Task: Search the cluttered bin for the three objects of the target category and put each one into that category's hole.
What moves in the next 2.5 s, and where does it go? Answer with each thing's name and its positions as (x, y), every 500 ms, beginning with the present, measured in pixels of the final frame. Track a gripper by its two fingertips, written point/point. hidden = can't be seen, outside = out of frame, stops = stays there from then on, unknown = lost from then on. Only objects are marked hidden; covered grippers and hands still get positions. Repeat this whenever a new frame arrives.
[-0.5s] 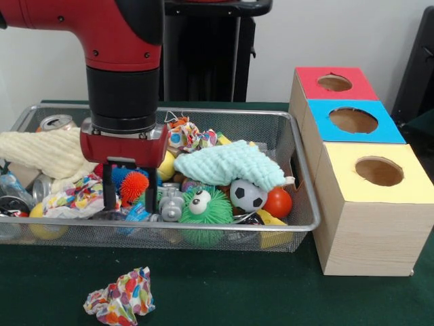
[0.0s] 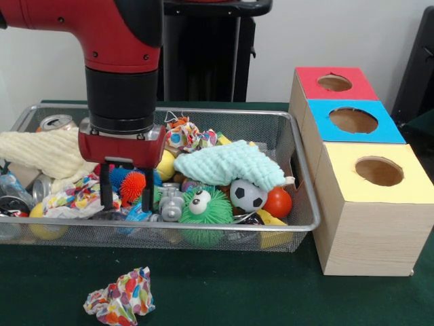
gripper: (138, 211)/(109, 208) (143, 211)/(113, 209) (157, 212)/(128, 209) (154, 211)/(125, 209) (141, 210)/(112, 207) (139, 210)/(109, 207)

